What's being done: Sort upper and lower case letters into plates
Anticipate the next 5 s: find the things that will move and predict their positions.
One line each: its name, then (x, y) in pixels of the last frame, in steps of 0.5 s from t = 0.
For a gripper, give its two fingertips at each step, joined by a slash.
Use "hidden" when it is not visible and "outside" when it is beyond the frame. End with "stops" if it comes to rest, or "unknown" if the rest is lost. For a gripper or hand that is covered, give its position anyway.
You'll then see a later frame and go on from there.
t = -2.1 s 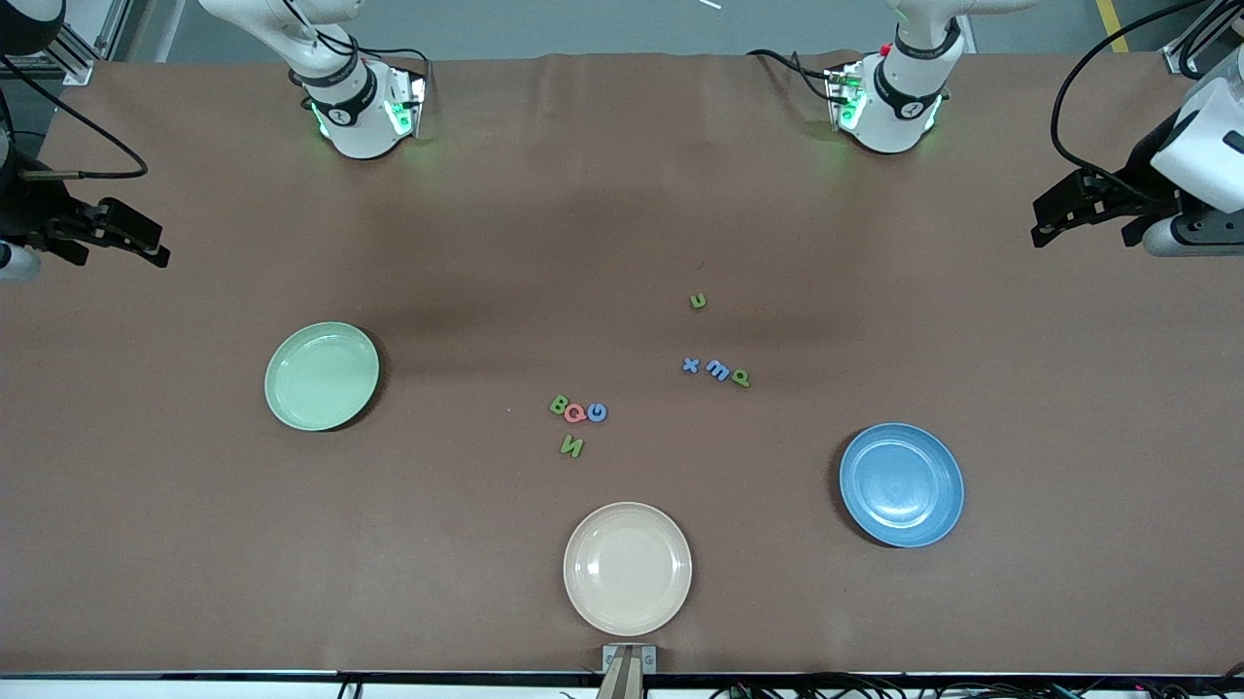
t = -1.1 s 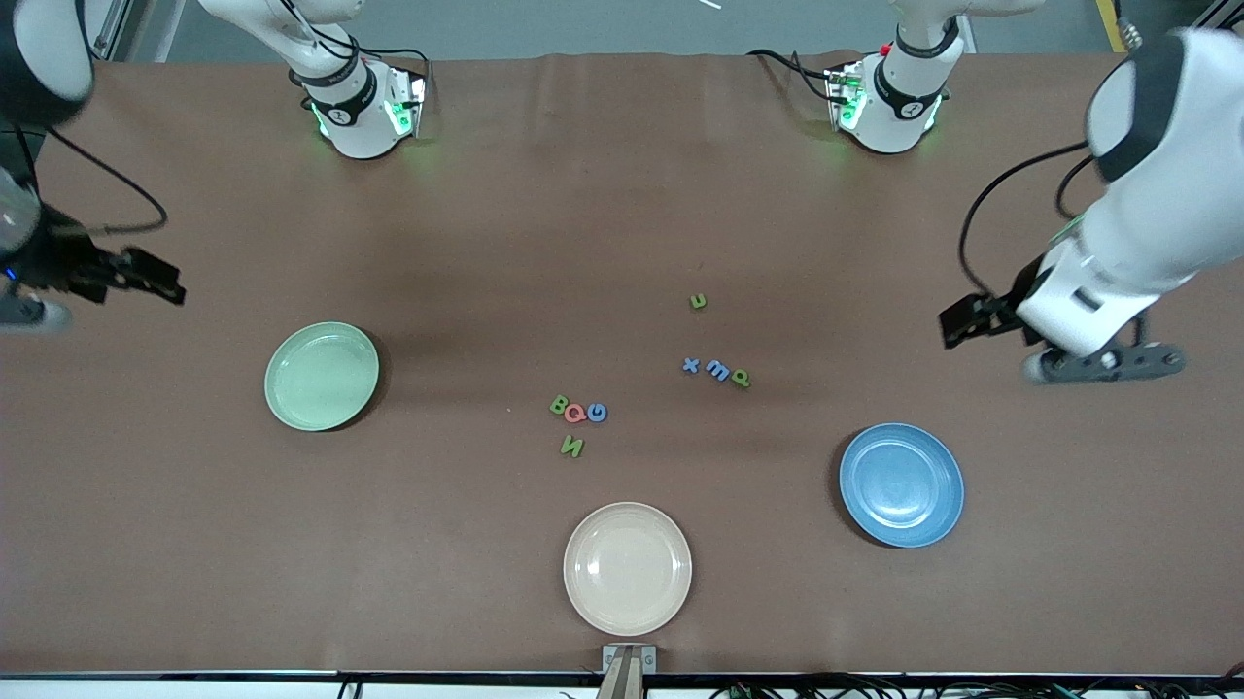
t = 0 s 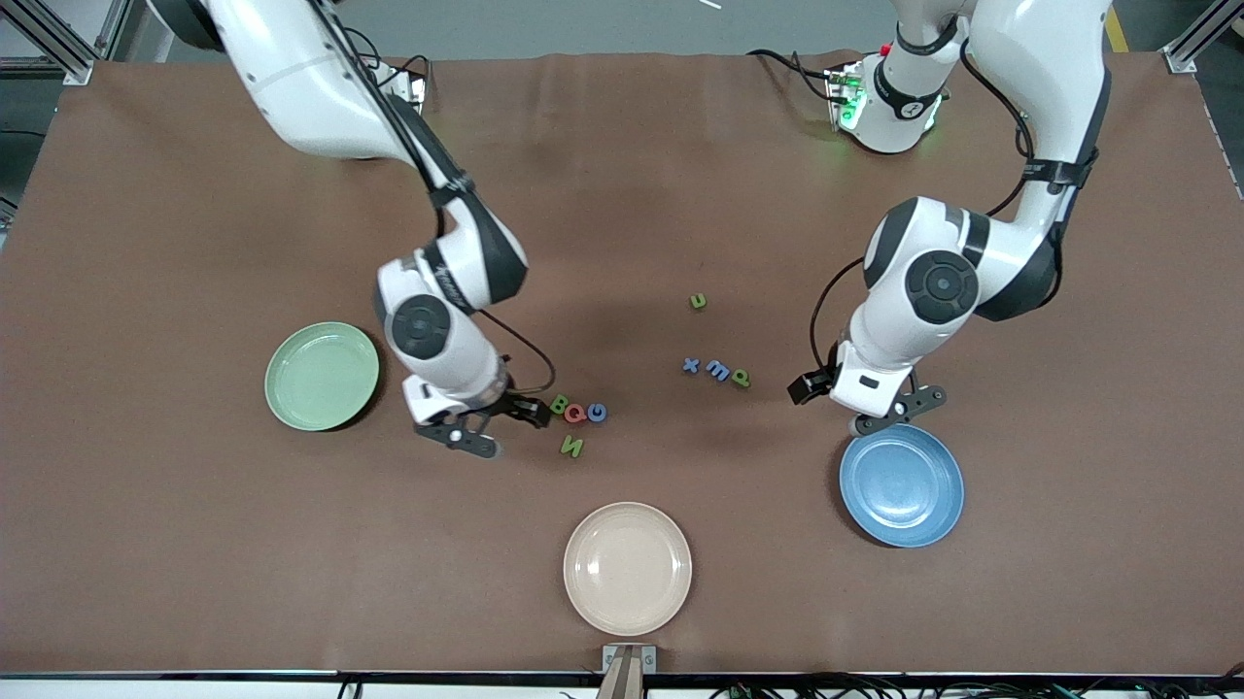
green letter N: (571, 447) (571, 447) hidden hidden hidden hidden hidden (342, 377) hidden (342, 377) (342, 377)
robot's left gripper: (802, 399)/(853, 378) (759, 394)/(803, 369) (734, 399)/(772, 371) (724, 394)/(757, 363) (728, 390)/(754, 366) (731, 389)/(749, 372) (753, 401)/(765, 391) (843, 443)/(857, 435) (913, 455)/(929, 448) (916, 457)/(932, 451) (884, 471)/(933, 454)
robot's right gripper: (488, 406)/(537, 422) (524, 428)/(569, 448) (542, 440)/(581, 464) (563, 445)/(579, 454) (525, 447)/(542, 455) (376, 432)/(395, 436) (322, 381)/(338, 382) (323, 376)/(350, 378) (365, 384)/(415, 395) (477, 391)/(522, 410) (495, 408)/(539, 429)

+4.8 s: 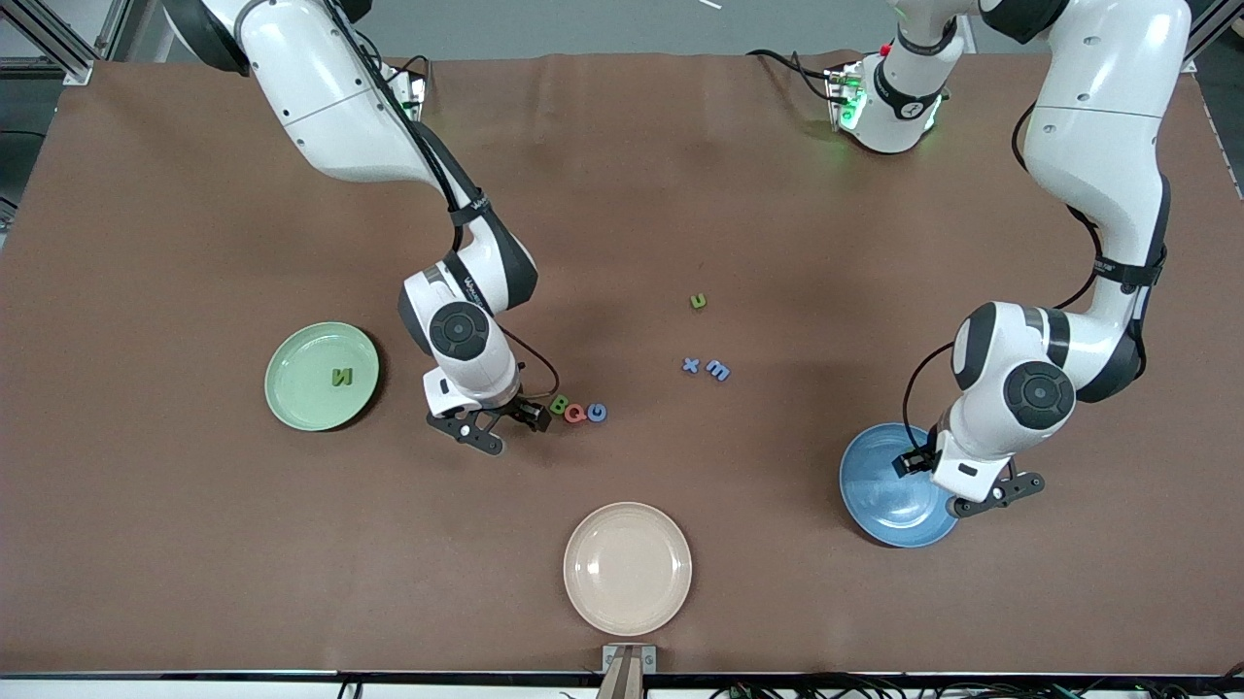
green letter B: (560, 404) hidden hidden hidden hidden hidden hidden hidden hidden (311, 359) (311, 359)
blue letter m: (717, 369) (717, 369) hidden hidden hidden hidden hidden hidden hidden (886, 454) (886, 454)
robot's left gripper: (906, 471)/(944, 457) (794, 446)/(841, 423) (705, 408)/(743, 379) (708, 391)/(739, 363) (709, 382)/(728, 363) (742, 408)/(753, 398) (862, 449)/(875, 441) (882, 451)/(905, 437) (802, 442)/(845, 413) (717, 409)/(750, 379) (689, 384)/(712, 355)
robot's right gripper: (490, 405)/(534, 426) (513, 400)/(556, 422) (522, 394)/(564, 418) (530, 395)/(567, 415) (542, 405)/(555, 413) (447, 426)/(462, 432) (303, 388)/(320, 389) (288, 364)/(315, 364) (334, 383)/(383, 390) (461, 410)/(507, 427) (514, 423)/(556, 445)

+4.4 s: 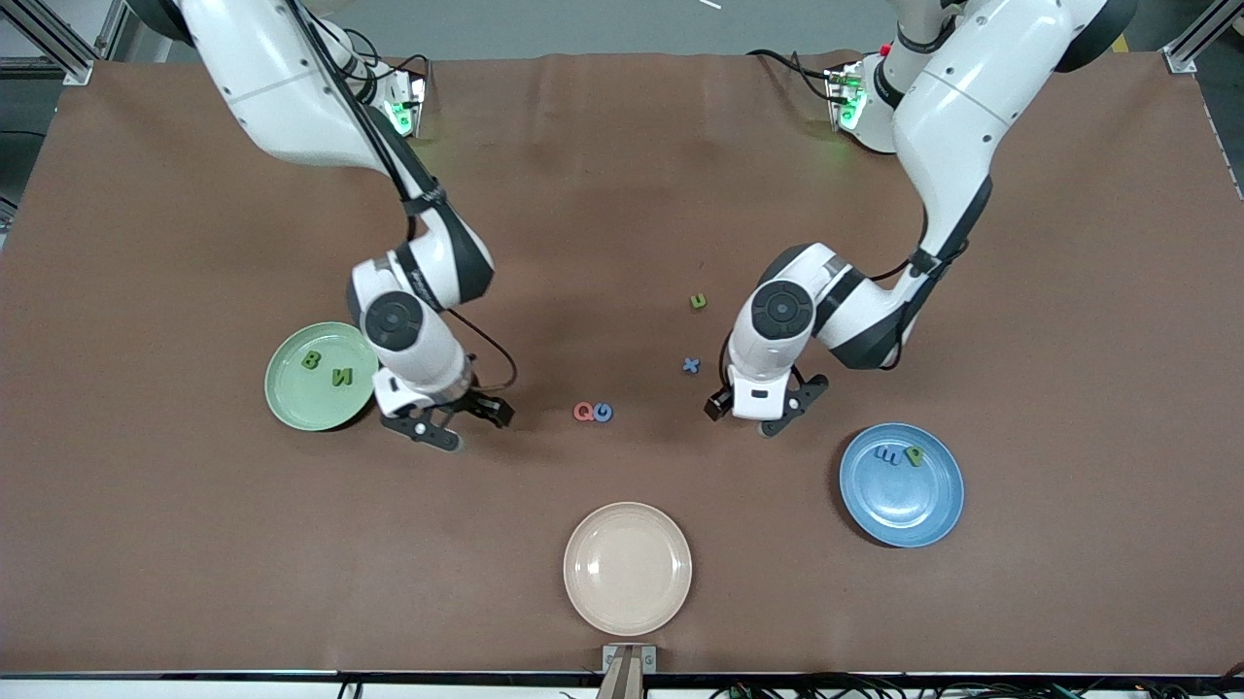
red letter Q: (583, 412) (583, 412) (583, 412) (583, 412) (583, 412) hidden hidden hidden hidden hidden (344, 349)
blue letter x: (690, 365) hidden hidden hidden hidden hidden hidden hidden hidden (853, 485) (853, 485)
robot's left gripper: (721, 411)/(756, 380) (690, 387)/(714, 358) (691, 379)/(707, 354) (691, 374)/(703, 352) (688, 371)/(695, 359) (707, 395)/(715, 384) (818, 453)/(830, 443) (866, 475)/(877, 466) (851, 493)/(885, 463) (760, 427)/(797, 395) (710, 348)/(744, 326)
robot's right gripper: (452, 405)/(498, 422) (509, 424)/(552, 446) (544, 407)/(585, 431) (558, 396)/(599, 420) (565, 403)/(593, 419) (555, 412)/(577, 425) (448, 428)/(470, 437) (334, 380)/(356, 383) (317, 349)/(346, 352) (362, 367)/(410, 377) (515, 379)/(560, 397)

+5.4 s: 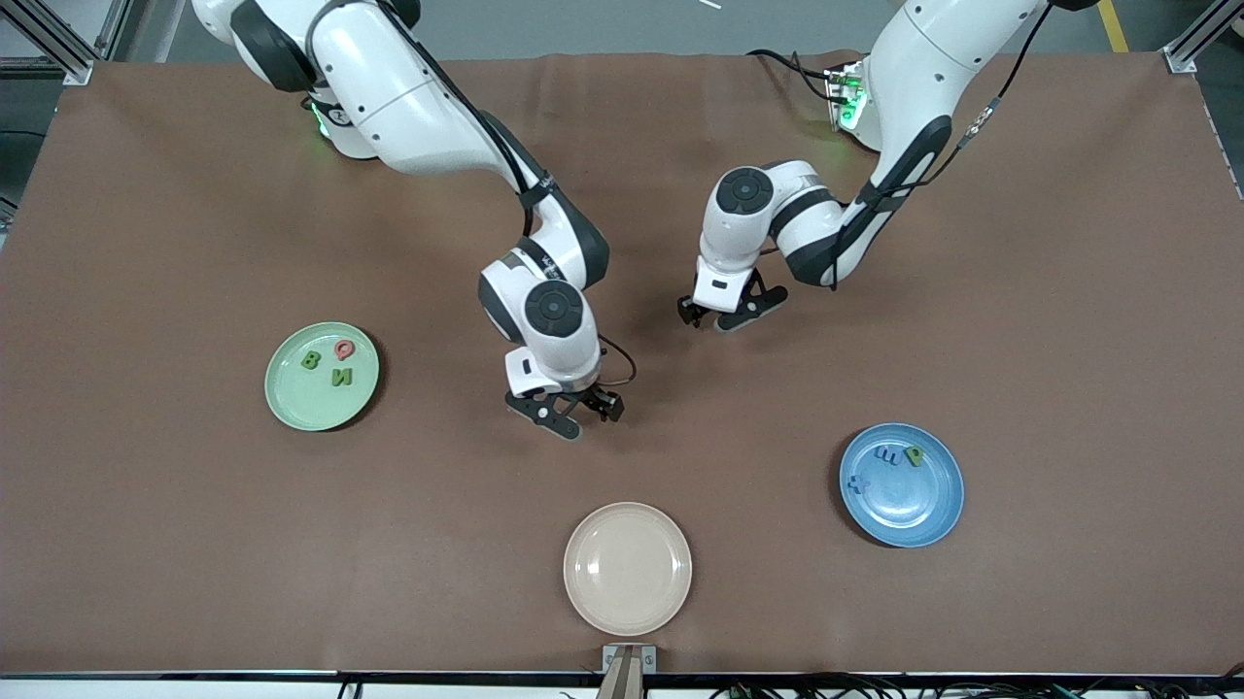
green letter u: hidden (698, 301) (723, 337) (751, 376) (766, 396) hidden (925, 507) stops
robot's left gripper: (695, 322)/(725, 307) (686, 310)/(712, 298) (693, 309)/(705, 303) (715, 356)/(727, 349) (808, 433)/(821, 428) (906, 480)/(921, 477) (921, 499)/(954, 496) (926, 475)/(988, 469) (986, 414)/(1057, 406) (1023, 312)/(1108, 307) (1047, 256)/(1133, 252)
robot's right gripper: (561, 392)/(605, 415) (575, 399)/(612, 421) (588, 398)/(618, 416) (592, 406)/(608, 415) (450, 424)/(470, 431) (305, 388)/(325, 389) (296, 381)/(318, 382) (257, 377)/(310, 379) (167, 343)/(232, 347) (91, 338)/(164, 345) (106, 320)/(177, 325)

